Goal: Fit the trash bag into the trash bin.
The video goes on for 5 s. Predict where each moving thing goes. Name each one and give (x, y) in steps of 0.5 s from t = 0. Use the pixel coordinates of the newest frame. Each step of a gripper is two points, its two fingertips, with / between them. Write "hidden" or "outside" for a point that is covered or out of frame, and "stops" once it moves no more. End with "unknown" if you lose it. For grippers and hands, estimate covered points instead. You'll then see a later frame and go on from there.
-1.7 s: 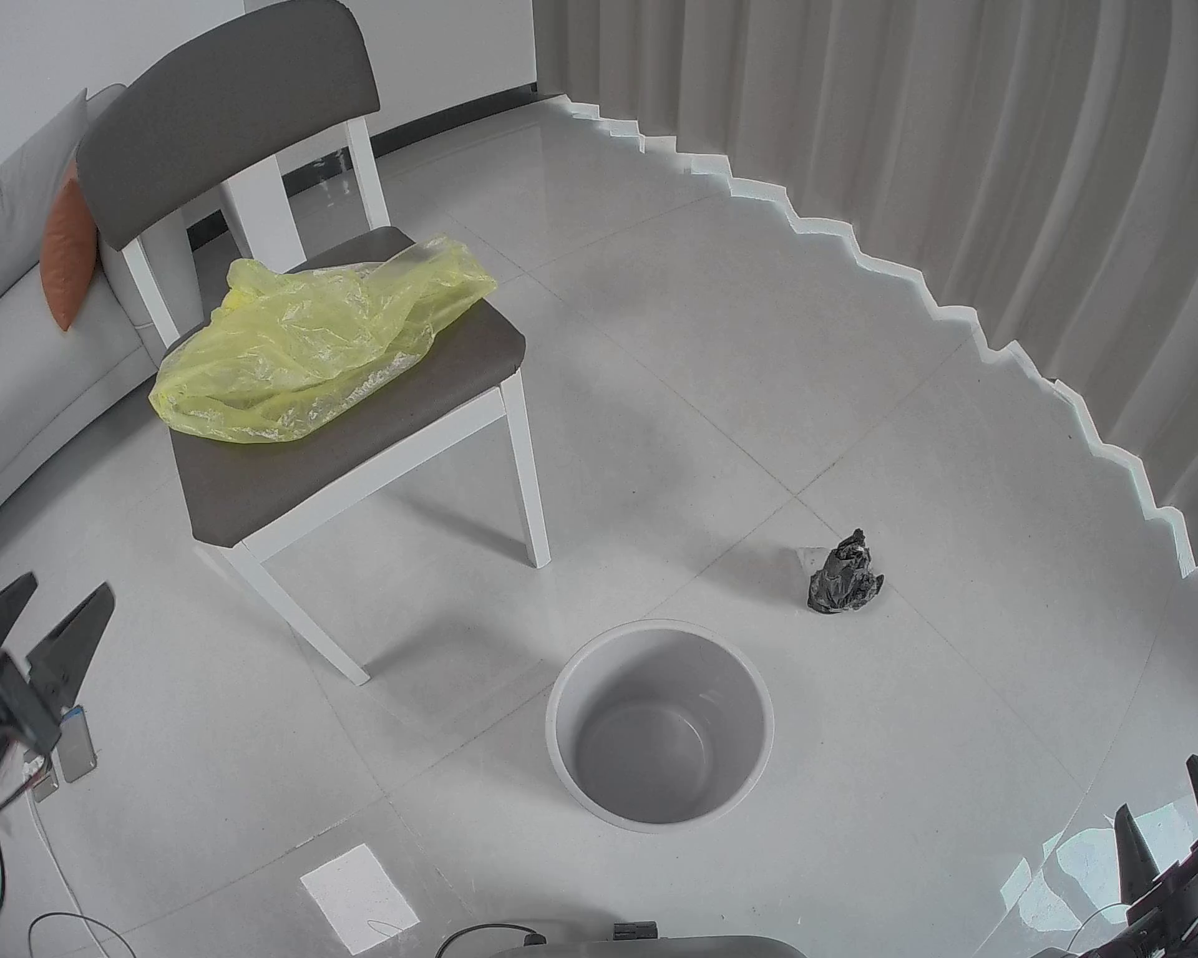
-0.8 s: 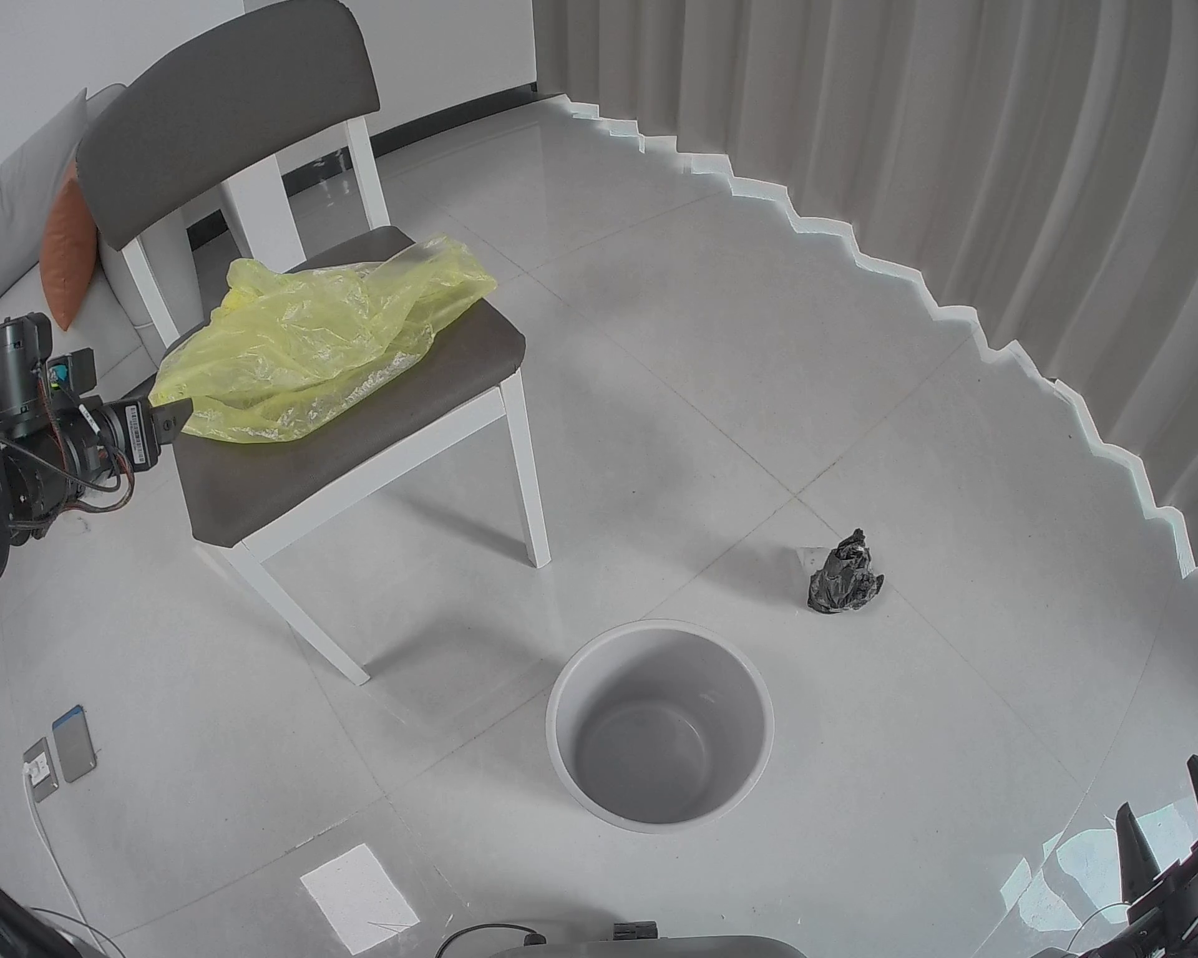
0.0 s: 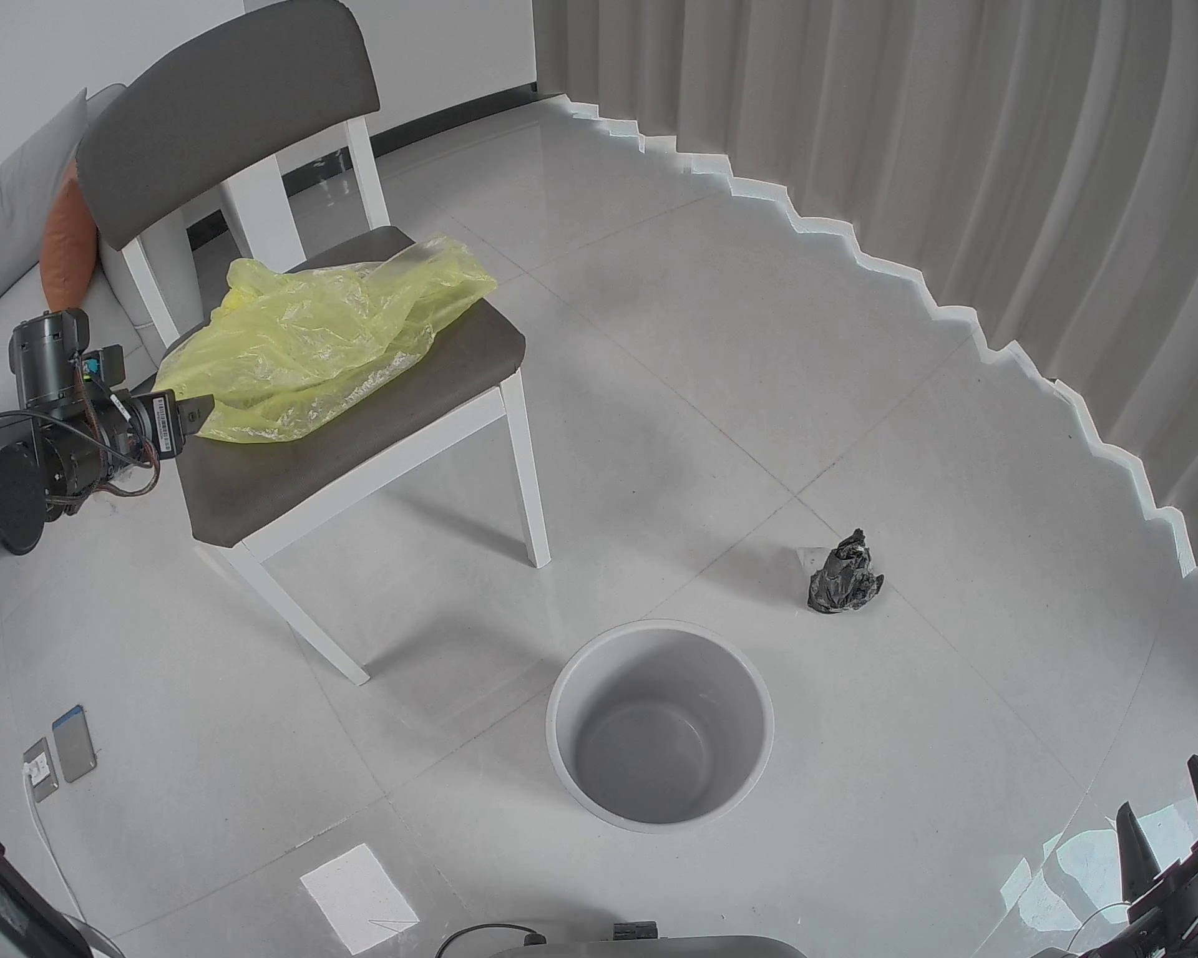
yellow plastic trash bag: (318, 346) (319, 347) (320, 348) (319, 349) (316, 350) (337, 333) (427, 260) (520, 269) (614, 277) (685, 281) (672, 266)
robot's left gripper: (132, 422)/(210, 410) (136, 424)/(210, 410) (141, 439)/(216, 423) (141, 422)/(215, 405) (179, 421)/(188, 419) (220, 347)/(224, 346) (358, 172)/(363, 173) (439, 36)/(444, 38) (490, 79)/(495, 83) (519, 41)/(525, 43) (515, 1)/(521, 3)
robot's right gripper: (1129, 803)/(1192, 759) (1132, 800)/(1194, 759) (1132, 800)/(1194, 759) (1132, 800)/(1194, 759) (1127, 805)/(1192, 758) outside outside (1073, 230)/(1123, 248) (1051, 277)/(1103, 286) (986, 330)/(1046, 327) (940, 378)/(1003, 367)

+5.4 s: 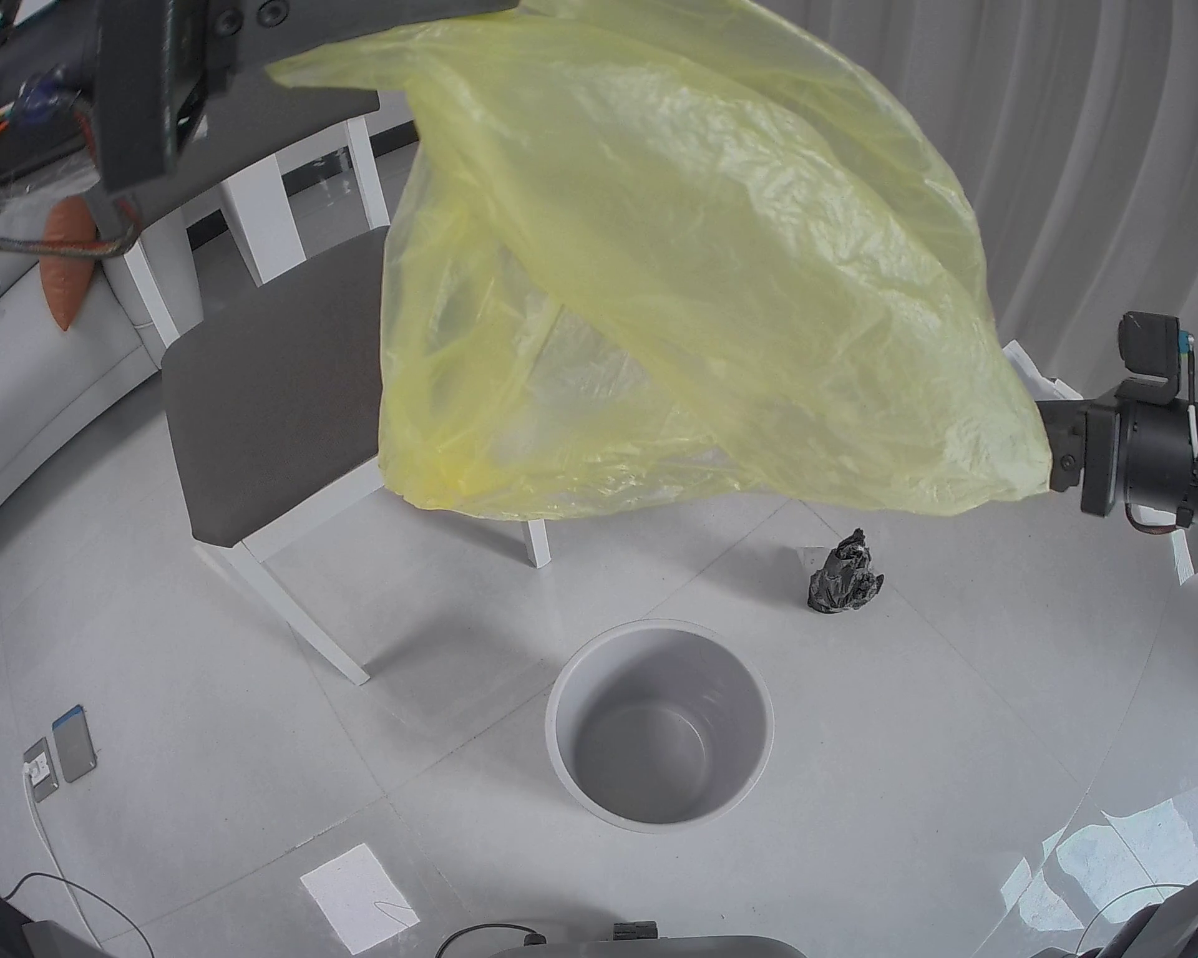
yellow plastic trash bag: (678, 258) (689, 249) (696, 234) (703, 352) (709, 492) (711, 664) (721, 730) (703, 751) (688, 790) (679, 782) (670, 717)
robot's left gripper: outside outside outside (486, 141)/(493, 143) (494, 517)/(500, 521) (572, 660)/(579, 662) (588, 738)/(593, 740) (589, 769)/(594, 771) (569, 817)/(574, 819) (570, 821)/(575, 823) (540, 758)/(545, 759)
robot's right gripper: (958, 431)/(1016, 411) (994, 403)/(1048, 390) (986, 404)/(1011, 396) (994, 432)/(996, 431) (966, 527)/(970, 525) (898, 630)/(902, 628) (869, 663)/(873, 661) (836, 665)/(839, 663) (835, 724)/(839, 722) (822, 715)/(826, 713) (825, 648)/(828, 647)

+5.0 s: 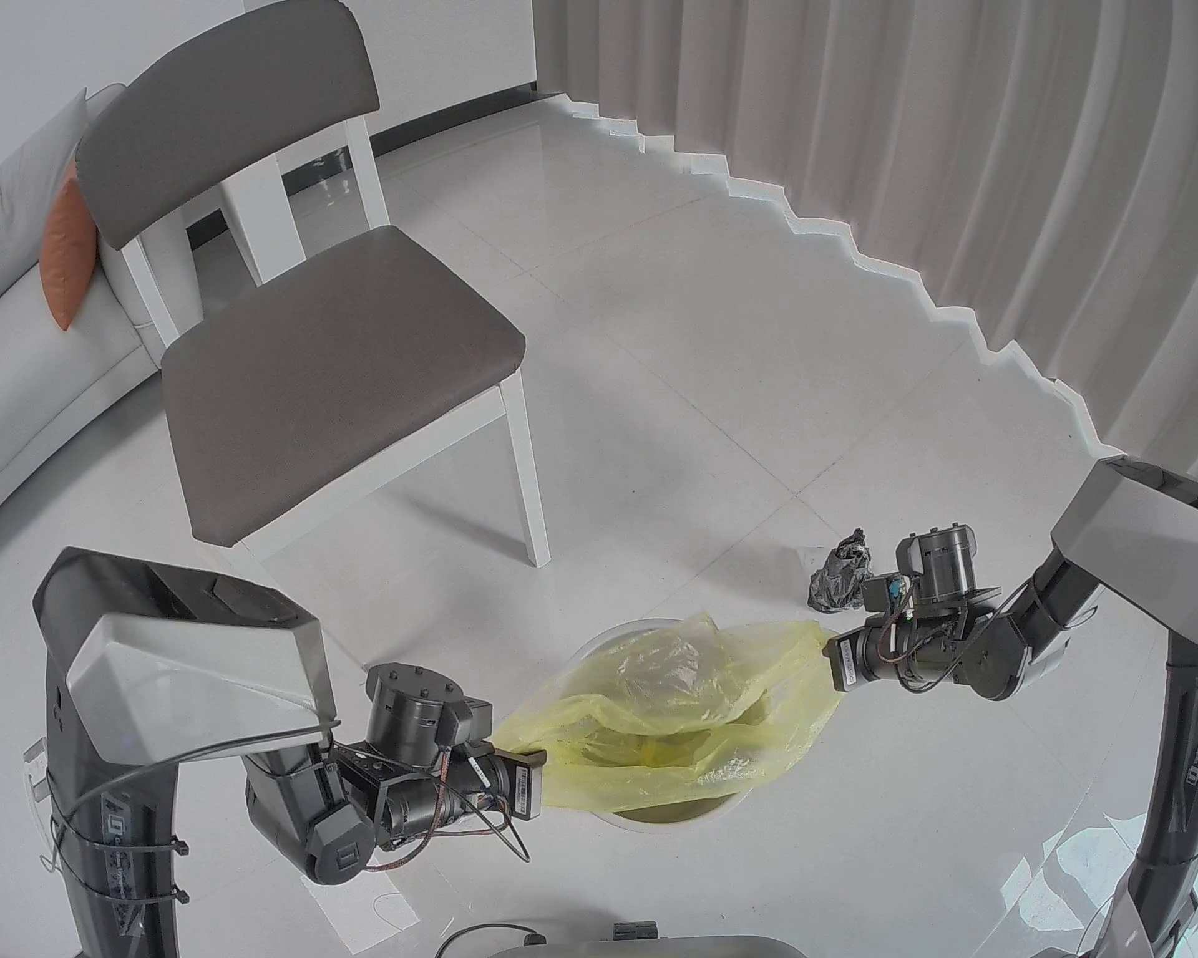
yellow plastic trash bag: (670, 717) (674, 670) (655, 687) stops
robot's left gripper: (540, 758)/(545, 759) (541, 729)/(545, 730) (523, 757)/(527, 758) (534, 738)/(538, 739) (531, 734)/(536, 735) (523, 739)/(527, 740) (522, 729)/(527, 729) (525, 729)/(529, 730) (484, 741)/(562, 750) (471, 739)/(551, 749) (469, 730)/(550, 739)
robot's right gripper: (825, 648)/(828, 647) (821, 603)/(824, 602) (806, 623)/(809, 622) (806, 632)/(809, 631) (799, 634)/(802, 633) (801, 647)/(804, 646) (776, 641)/(836, 627) (822, 600)/(885, 587) (794, 608)/(862, 582) (752, 686)/(811, 631) (756, 710)/(795, 640)

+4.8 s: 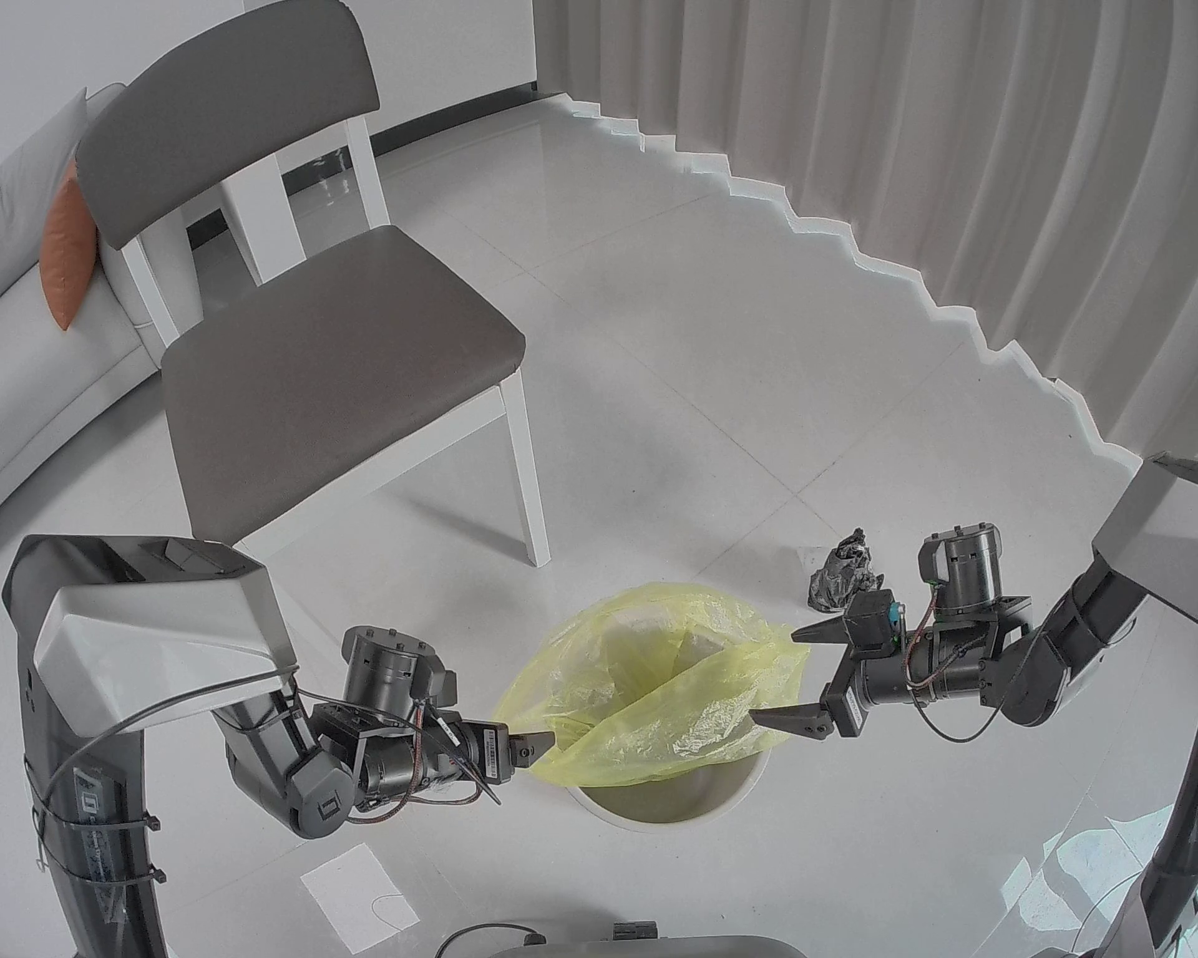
yellow plastic trash bag: (655, 687) (655, 687) (655, 687) (656, 692) (661, 702) (657, 724) (651, 745) stops
robot's left gripper: (470, 733)/(551, 743) (468, 727)/(550, 737) (467, 730)/(549, 740) (469, 729)/(550, 739) (456, 753)/(538, 765) (449, 769)/(531, 782) (451, 759)/(533, 772) (455, 754)/(538, 767) (453, 758)/(536, 772) (456, 755)/(539, 769) (472, 746)/(554, 759)
robot's right gripper: (753, 711)/(795, 639) (758, 696)/(793, 625) (741, 682)/(775, 613) (744, 691)/(752, 676) (767, 735)/(769, 731) (755, 782)/(756, 778) (715, 849)/(716, 845) (692, 850)/(693, 845) (662, 884)/(662, 879) (660, 874)/(661, 870) (676, 847)/(677, 843)

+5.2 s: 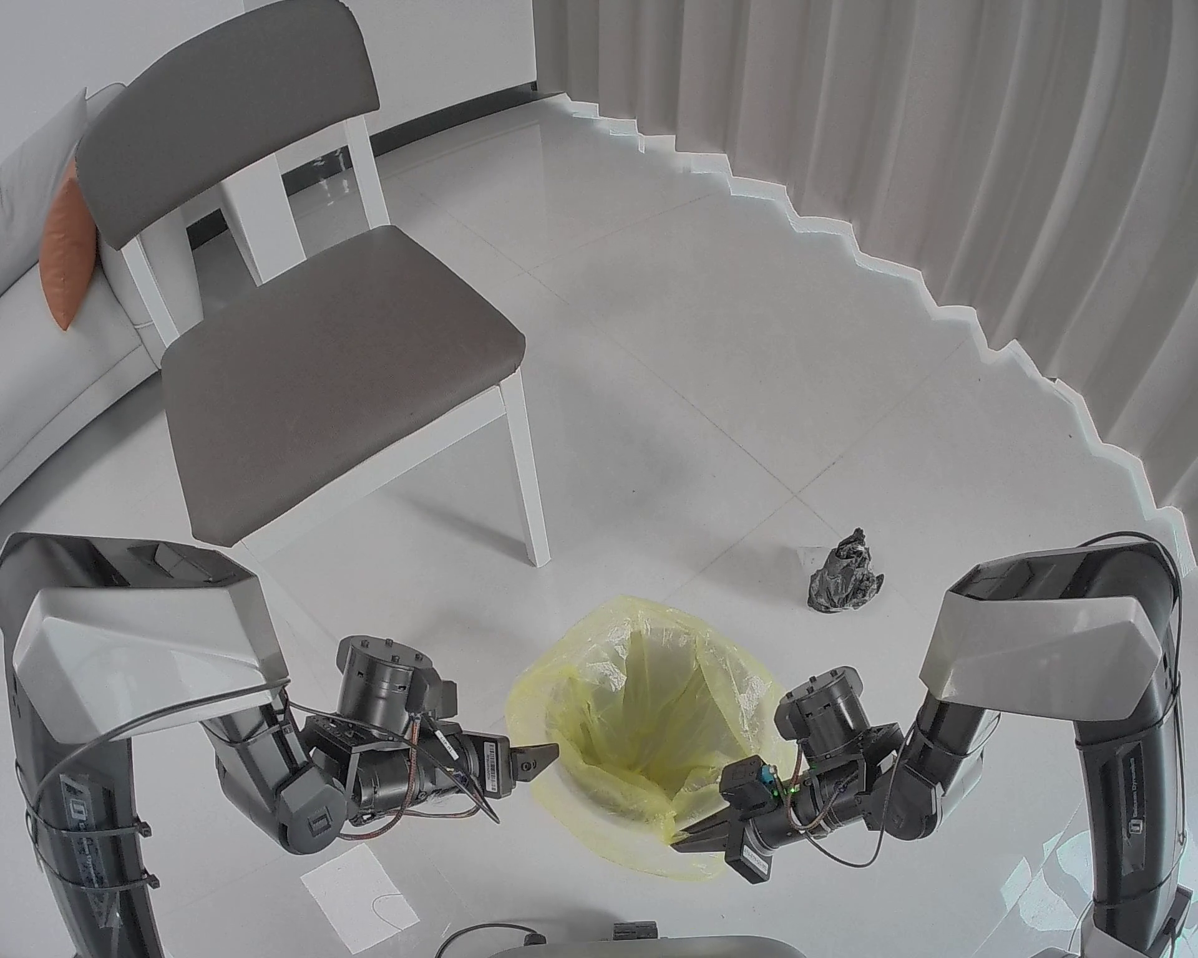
gray round trash bin: (659, 724) (659, 724) (659, 724) (659, 724) (659, 724) (659, 724) (659, 724) (659, 724) (659, 724) (635, 765) (625, 763)
robot's left gripper: (473, 742)/(555, 755) (473, 742)/(556, 755) (473, 739)/(556, 752) (471, 718)/(555, 730) (466, 725)/(550, 738) (459, 727)/(541, 738) (455, 727)/(537, 737) (459, 740)/(539, 753) (483, 743)/(561, 755) (520, 748)/(530, 749) (514, 746)/(524, 747)
robot's right gripper: (674, 845)/(675, 841) (674, 893)/(693, 814) (721, 828)/(759, 746) (812, 703)/(871, 649) (786, 744)/(841, 693) (771, 781)/(820, 727) (798, 760)/(800, 757) (800, 758)/(802, 755) (803, 760)/(805, 757) (806, 765)/(808, 762) (811, 765)/(814, 762)

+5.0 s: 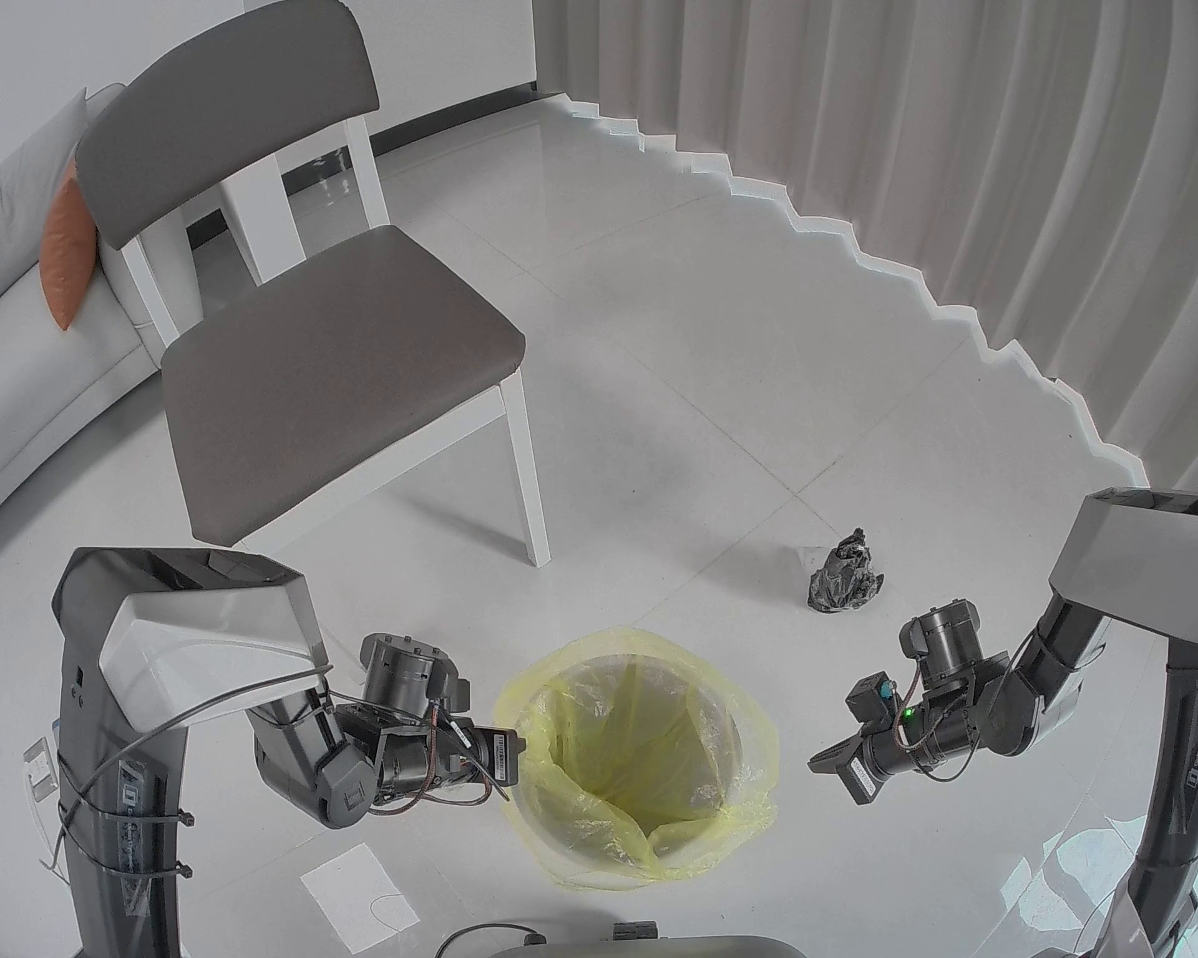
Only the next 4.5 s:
robot's left gripper: (514, 746)/(524, 747) (485, 734)/(562, 742) (478, 727)/(547, 732) (509, 726)/(514, 726) (497, 725)/(502, 725) (500, 726)/(505, 726) (501, 734)/(505, 734) (501, 746)/(505, 746) (501, 727)/(505, 728) (500, 719)/(504, 720)
robot's right gripper: (811, 765)/(814, 762) (812, 763)/(814, 760) (812, 762)/(815, 758) (813, 761)/(816, 758) (813, 761)/(816, 758) (812, 764)/(815, 761) (812, 759)/(814, 756) (802, 756)/(805, 754) (806, 756)/(808, 753) (798, 752)/(808, 737)

